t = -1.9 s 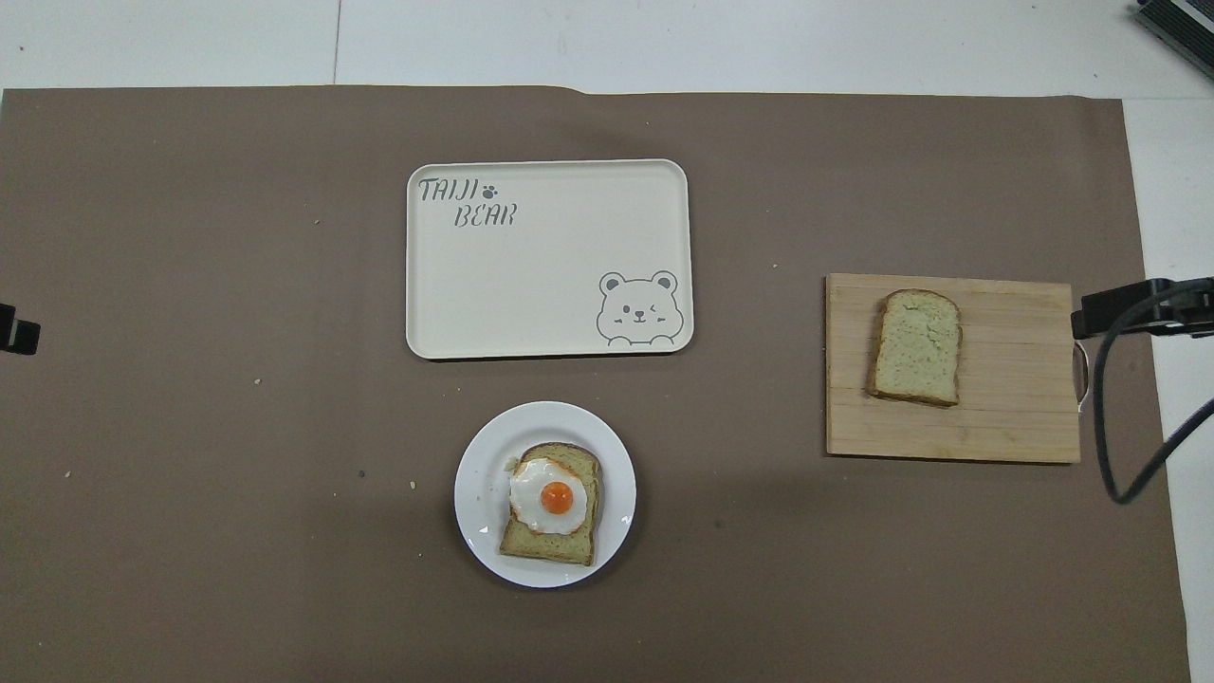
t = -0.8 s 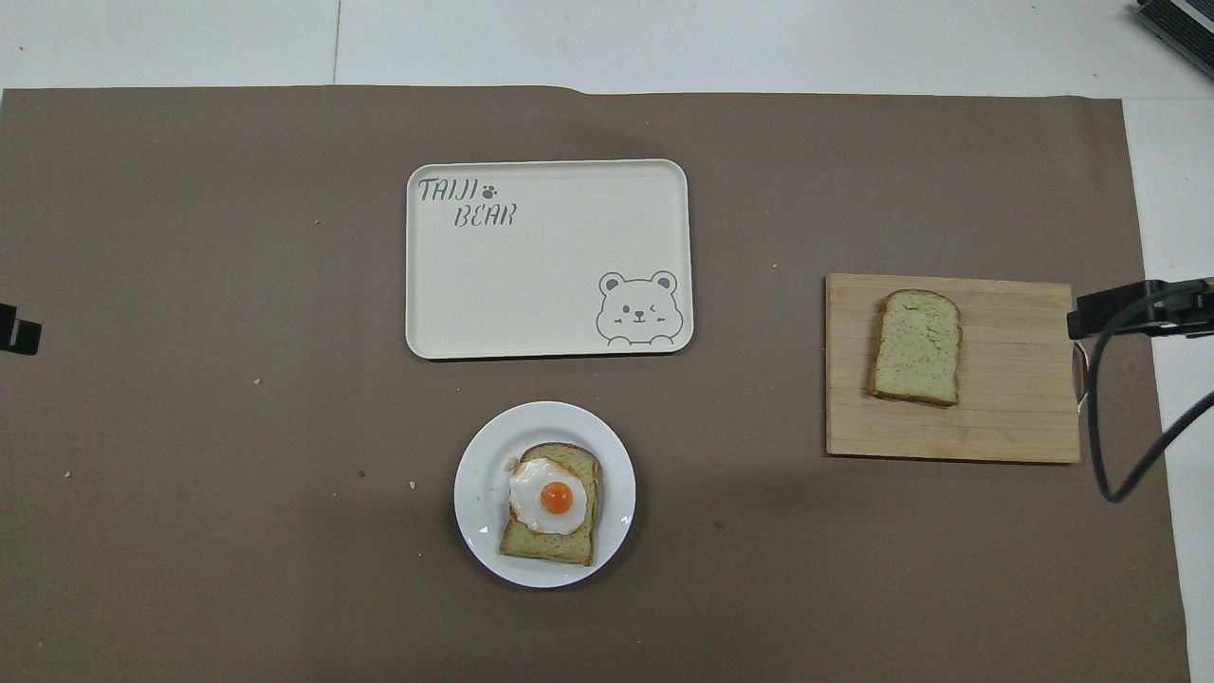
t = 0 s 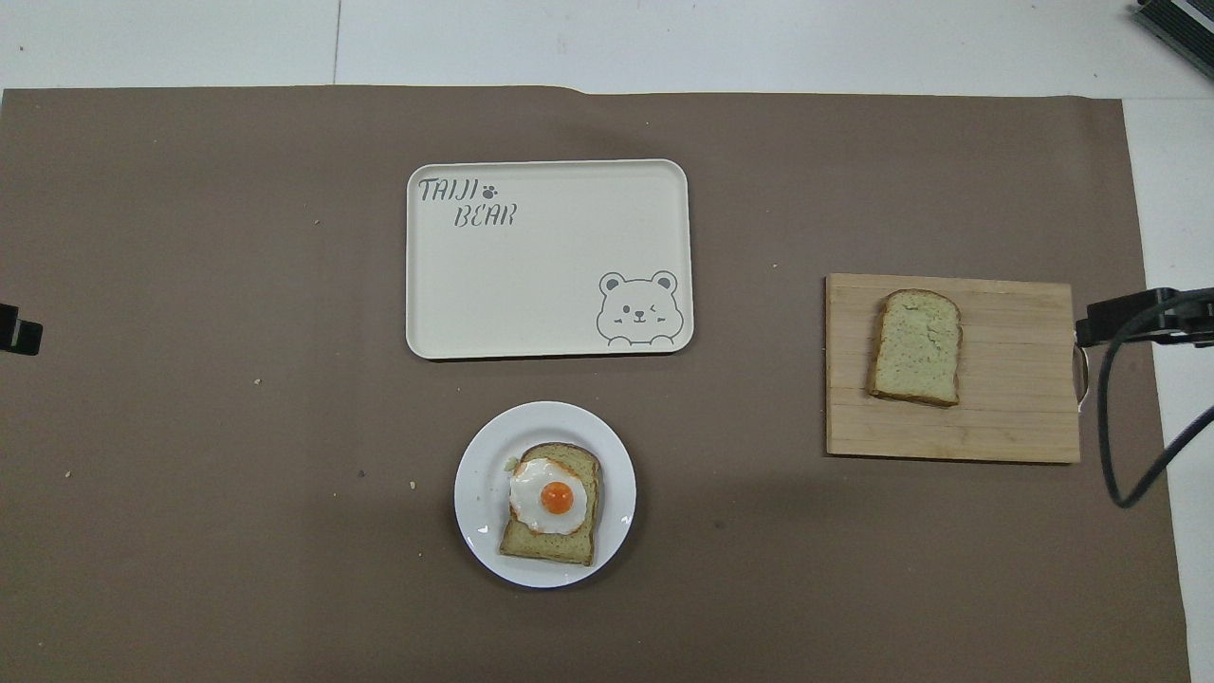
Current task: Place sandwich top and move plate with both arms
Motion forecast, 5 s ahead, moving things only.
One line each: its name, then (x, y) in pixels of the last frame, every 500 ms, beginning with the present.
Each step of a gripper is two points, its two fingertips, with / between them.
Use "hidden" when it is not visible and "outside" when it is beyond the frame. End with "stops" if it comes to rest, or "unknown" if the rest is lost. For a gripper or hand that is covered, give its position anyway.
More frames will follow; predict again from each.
robot's right gripper: (1198, 337)/(1088, 336) (1206, 345)/(1097, 343) (1187, 324)/(1085, 327) (1072, 303)/(993, 302) (1065, 322)/(993, 319) (1034, 328)/(967, 331) (1012, 325)/(949, 330) (991, 334)/(933, 334) (978, 342)/(922, 341) (954, 345)/(926, 345) (945, 344)/(938, 344)

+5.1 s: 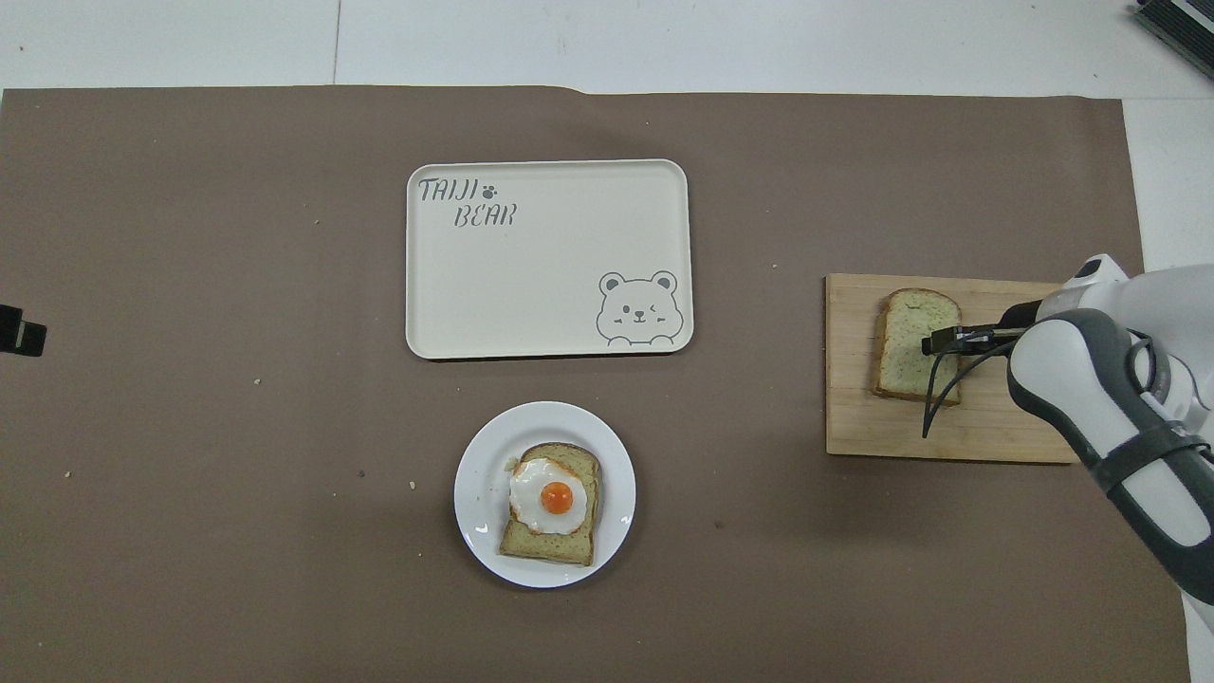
plain bread slice: (918, 345) (913, 333) (909, 330) (862, 371) (679, 400) (573, 436) (500, 473) (520, 506) (531, 509) (538, 500) (541, 497)
robot's right gripper: (945, 344)/(938, 344) (942, 331)/(937, 331) (944, 323)/(939, 324) (905, 357)/(899, 358) (718, 387)/(711, 388) (582, 438)/(575, 438) (537, 467)/(529, 467) (563, 508)/(556, 508) (570, 503)/(564, 503) (598, 482)/(555, 482) (684, 422)/(607, 426)

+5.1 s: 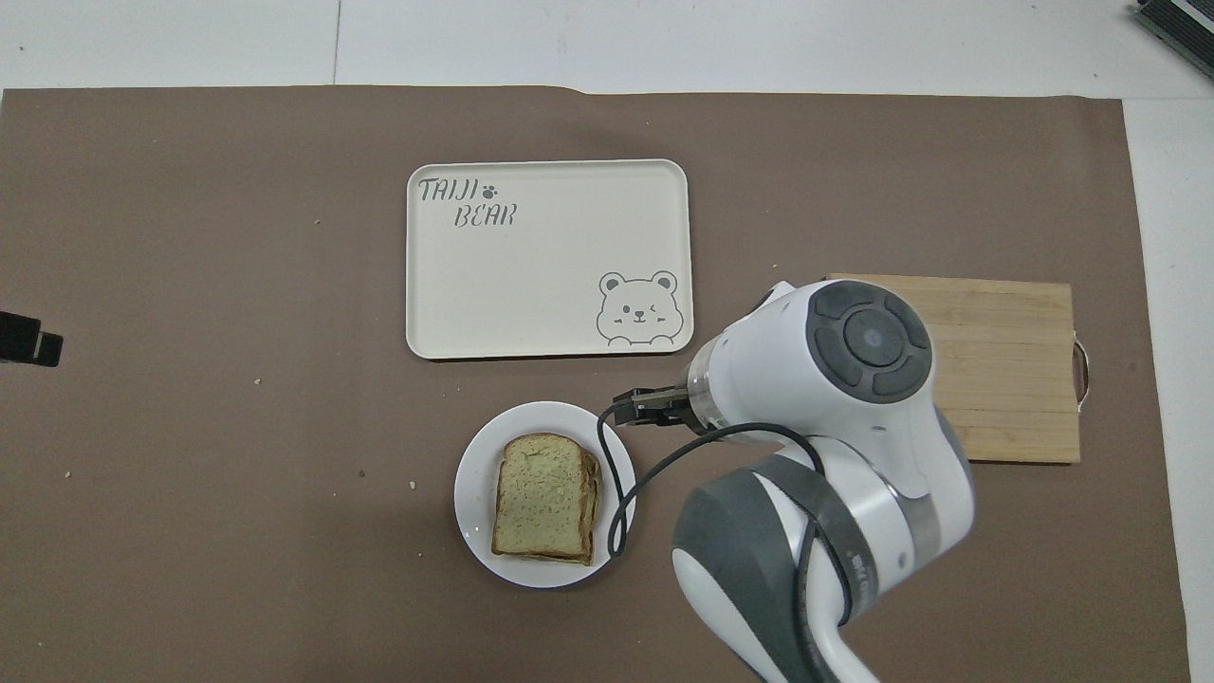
robot's left gripper: (45, 351)/outside (45, 351)/outside (49, 353)/outside (160, 402)/(71, 396) (343, 420)/(284, 419) (409, 455)/(373, 448) (437, 467)/(412, 461) (459, 476)/(443, 471) (469, 480)/(457, 476) (482, 493)/(473, 490) (478, 491)/(477, 490)
robot's right gripper: (715, 409)/(636, 413) (846, 396)/(760, 399) (1050, 349)/(955, 339) (1127, 316)/(1022, 312) (1151, 319)/(1045, 311) outside/(1103, 333) (1204, 351)/(1087, 344) (1193, 356)/(1080, 349) stops

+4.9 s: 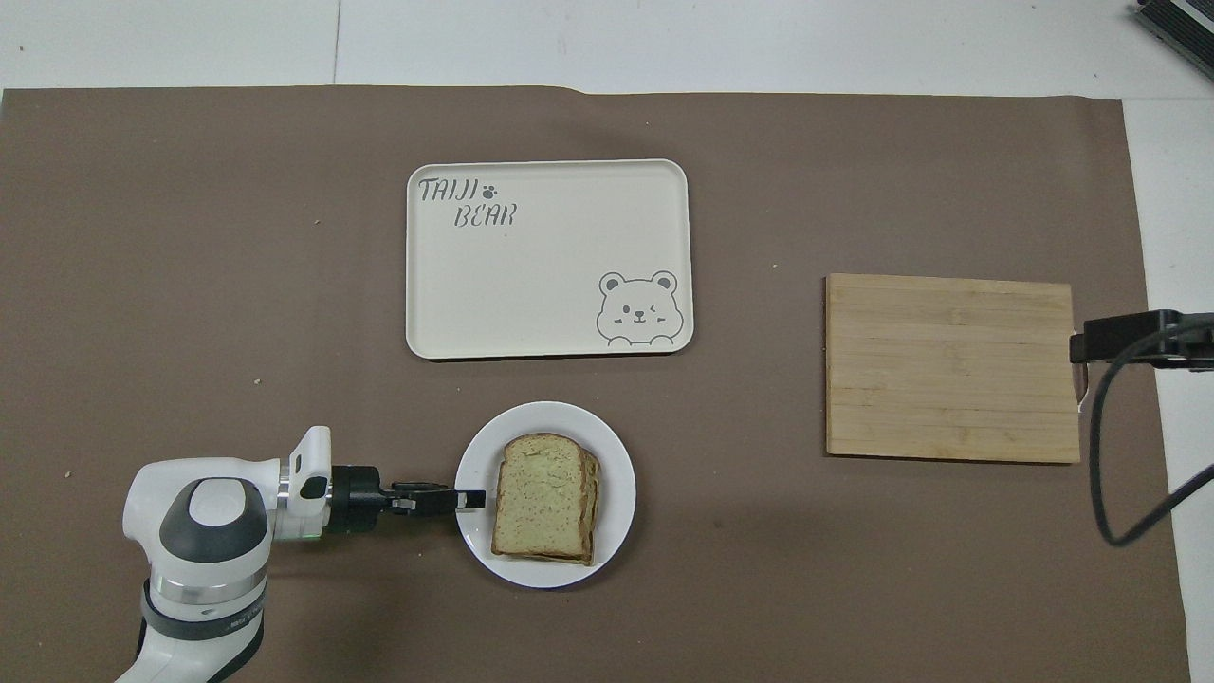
plain bread slice: (541, 497) (530, 485) (484, 341) (485, 254) (514, 249) (520, 255) stops
white round plate: (544, 493) (542, 487) (493, 344) (495, 260) (522, 253) (529, 262) stops
bread slice with fried egg: (550, 503) (546, 499) (501, 356) (502, 271) (528, 264) (535, 270) stops
robot's left gripper: (480, 492)/(479, 492) (443, 449)/(443, 449) (422, 343)/(421, 344) (428, 264)/(427, 264) (459, 261)/(458, 262) (473, 266)/(464, 271) (467, 259)/(435, 270) (385, 251)/(328, 243) (202, 241)/(114, 207) (25, 328)/outside outside

